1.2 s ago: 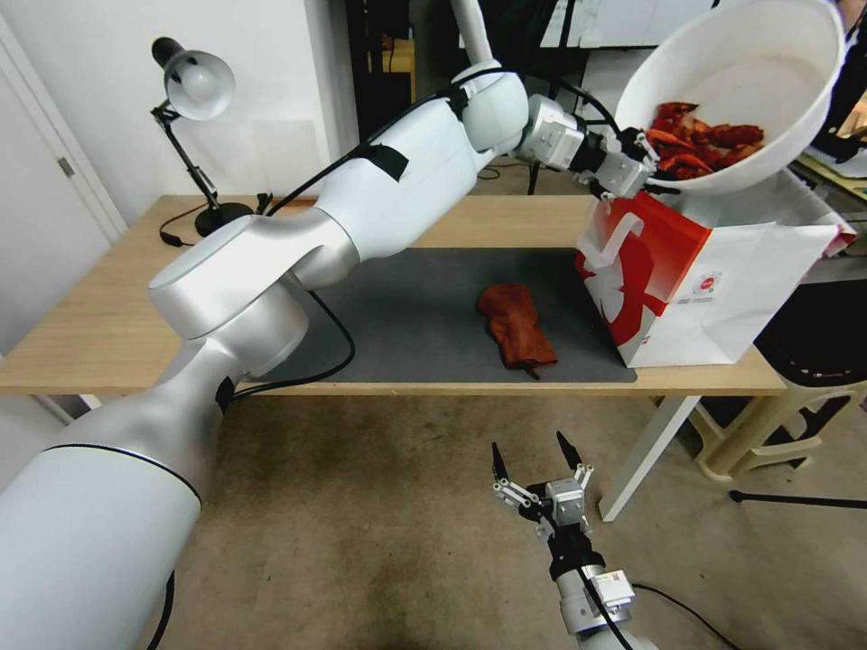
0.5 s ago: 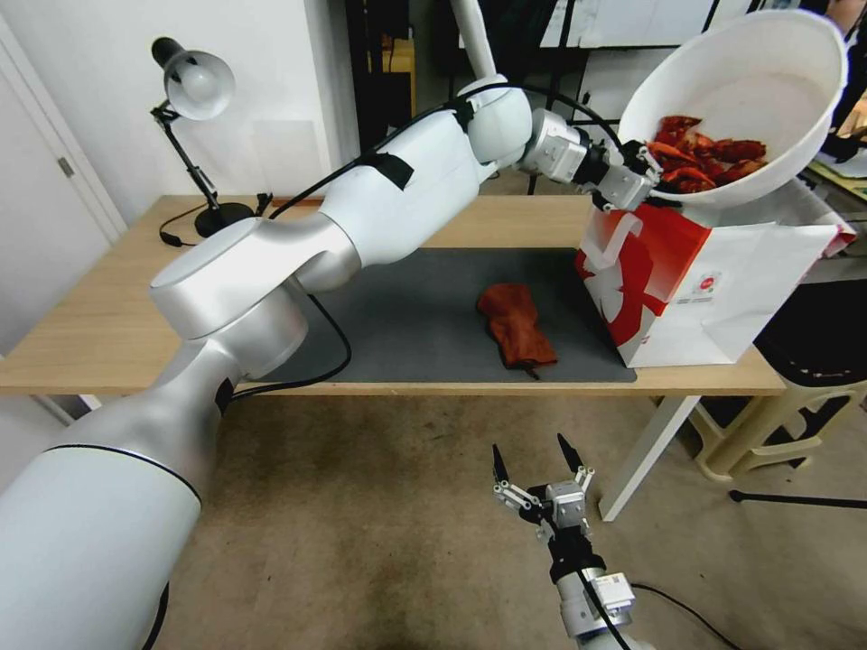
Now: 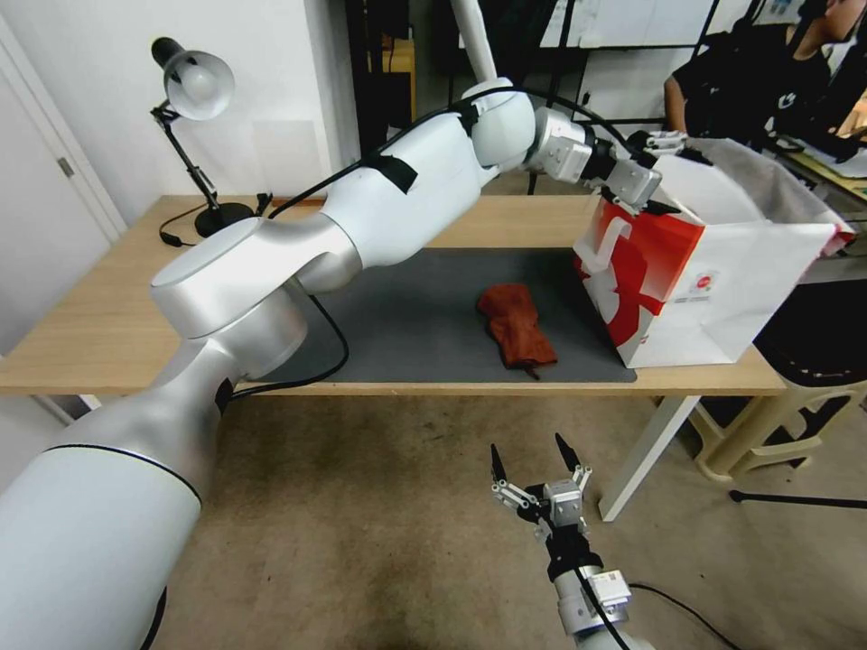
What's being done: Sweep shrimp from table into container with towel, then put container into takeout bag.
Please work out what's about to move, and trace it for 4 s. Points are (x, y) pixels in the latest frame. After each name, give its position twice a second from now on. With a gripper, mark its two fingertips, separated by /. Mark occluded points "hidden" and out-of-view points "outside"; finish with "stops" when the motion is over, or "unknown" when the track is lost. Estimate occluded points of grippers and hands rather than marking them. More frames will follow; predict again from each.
white plastic bowl with shrimp: (699, 226) (685, 253) stops
robot's left gripper: (708, 161)/(676, 208) (714, 65)/(716, 149) (605, 128)/(667, 159) (523, 175)/(588, 187) (410, 252)/(467, 261) (317, 314)/(377, 323) (271, 387)/(336, 392) (253, 428)/(318, 429) (253, 426)/(318, 427)
robot's right gripper: (556, 436)/(494, 447) (555, 436)/(493, 447) (554, 438)/(492, 449) (555, 438)/(492, 449) (559, 434)/(494, 445) (558, 431)/(493, 442) (574, 424)/(506, 433) (581, 421)/(514, 427) (580, 422)/(513, 427)

